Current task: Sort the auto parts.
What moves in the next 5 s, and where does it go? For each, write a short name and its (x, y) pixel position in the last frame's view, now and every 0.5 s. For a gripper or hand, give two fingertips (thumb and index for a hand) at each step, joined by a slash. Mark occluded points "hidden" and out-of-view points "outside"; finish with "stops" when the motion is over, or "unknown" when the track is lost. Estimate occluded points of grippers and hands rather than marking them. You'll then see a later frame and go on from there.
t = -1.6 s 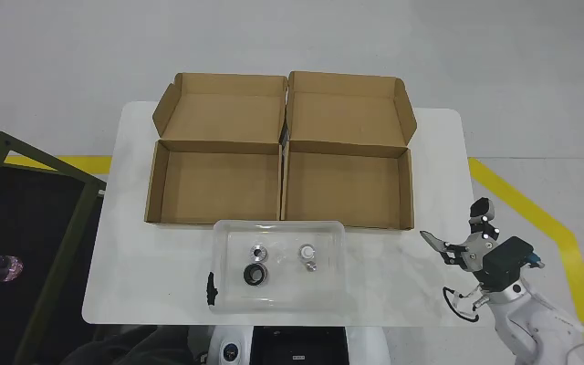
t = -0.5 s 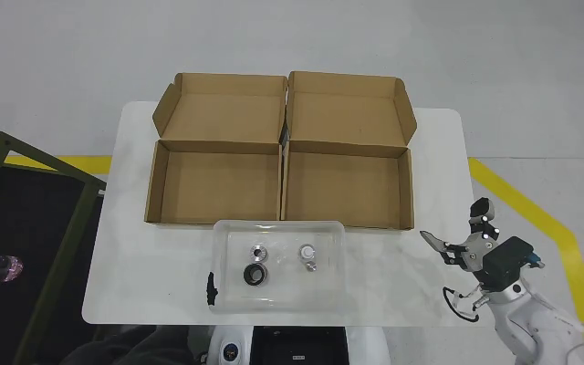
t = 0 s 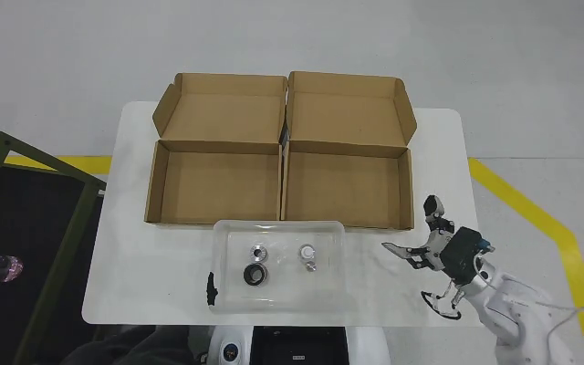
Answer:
white spray bottle: (308, 253) (308, 253) (308, 253) (308, 253) (308, 253) (307, 253) (302, 252) (297, 252) (308, 235) (341, 199) (356, 182)
robot's right gripper: (382, 247)/(423, 197) (340, 269)/(364, 206) (315, 283)/(329, 214) (299, 295)/(306, 226) (297, 291)/(304, 226) (297, 270)/(302, 239) (298, 260)/(301, 243) (286, 263)/(289, 244) (293, 253)/(296, 231) (341, 205)/(348, 184) (355, 190)/(363, 170)

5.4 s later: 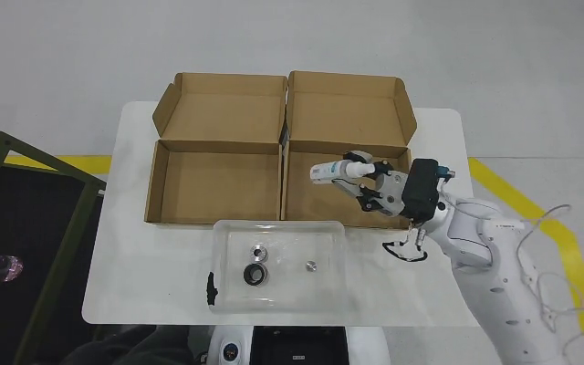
white spray bottle: (340, 172) (332, 167) (323, 162) (316, 160) (313, 163) stops
robot's right gripper: (335, 178)/(342, 160) (314, 166)/(322, 151) (314, 161)/(321, 148) (309, 164)/(316, 152) (303, 171)/(316, 149) (301, 175)/(320, 137) (299, 213)/(316, 163) (294, 261)/(302, 210) (299, 286)/(300, 237) (305, 287)/(304, 244) (306, 282)/(304, 250)

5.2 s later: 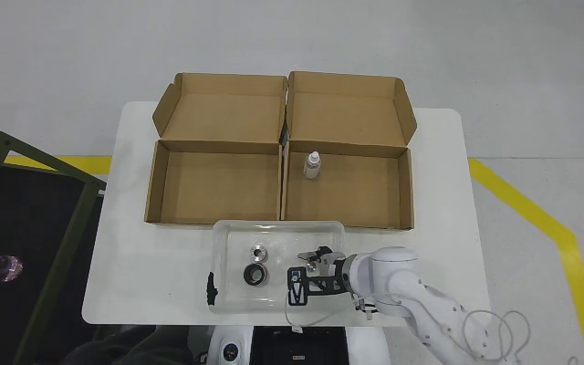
small silver-capped bottle: (310, 266) (310, 266) (296, 262) (297, 241) (303, 221) (315, 203) (327, 186) (338, 173) hidden hidden (334, 177)
robot's right gripper: (306, 280)/(304, 252) (306, 270)/(305, 262) (289, 266)/(289, 257) (280, 250)/(281, 239) (301, 223)/(304, 212) (311, 207)/(314, 196) (323, 188)/(325, 179) (331, 176)/(334, 168) (331, 179)/(334, 171) (324, 190)/(334, 160) (325, 201)/(343, 151)

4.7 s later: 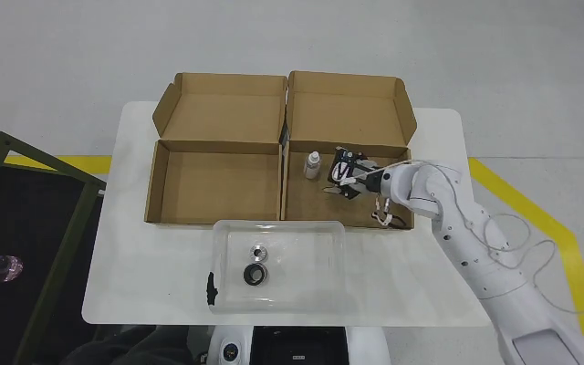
silver metal bushing: (259, 253) (259, 253) (259, 253) (259, 253) (259, 253) (259, 253) hidden hidden (246, 251) (243, 237) (249, 214)
robot's right gripper: (324, 193)/(339, 151) (316, 220)/(334, 166) (286, 269)/(296, 208) (263, 278)/(267, 233) (266, 262)/(268, 232) (263, 263)/(265, 234) (258, 266)/(259, 237) (251, 261)/(251, 245) (241, 262)/(241, 244) (238, 243)/(240, 222) (253, 213)/(257, 190)

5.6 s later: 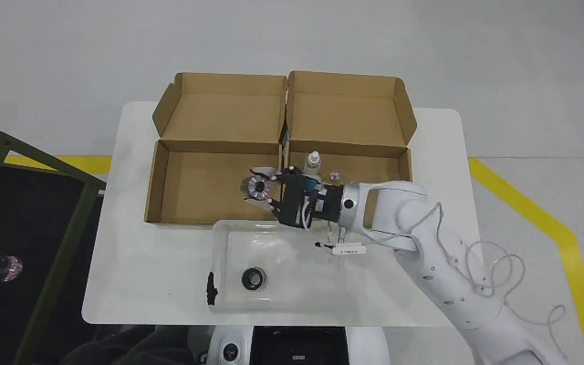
silver metal bushing: (255, 187) hidden hidden hidden hidden hidden hidden (255, 172) stops
human hand on the left: outside outside outside (43, 342)/(81, 329) (48, 340)/(86, 327) (37, 349)/(73, 337) (20, 363)/(53, 350) outside outside outside outside
robot's right gripper: (247, 196)/(252, 176) (244, 190)/(247, 174) (249, 182)/(252, 167) (247, 178)/(250, 164) (248, 177)/(251, 164) (243, 181)/(247, 158) (223, 193)/(226, 162) (234, 243)/(235, 208) (250, 275)/(249, 239) (256, 296)/(255, 255) (255, 297)/(252, 258)

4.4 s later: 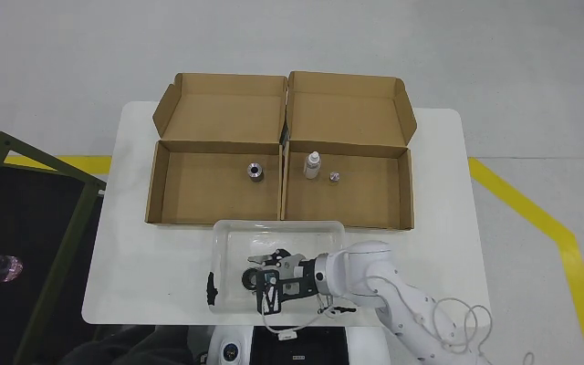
black bearing ring: (254, 278) (254, 278) (251, 276) (248, 273) (248, 258) (251, 237) (252, 213) (248, 193) (247, 186) stops
robot's right gripper: (255, 295)/(254, 256) (255, 299)/(253, 258) (250, 298)/(247, 257) (246, 287)/(245, 261) (243, 273)/(242, 245) (246, 254)/(249, 222) (246, 230)/(250, 198) (241, 205)/(247, 176) (240, 200)/(245, 174) (244, 201)/(249, 177) (247, 203)/(250, 180)

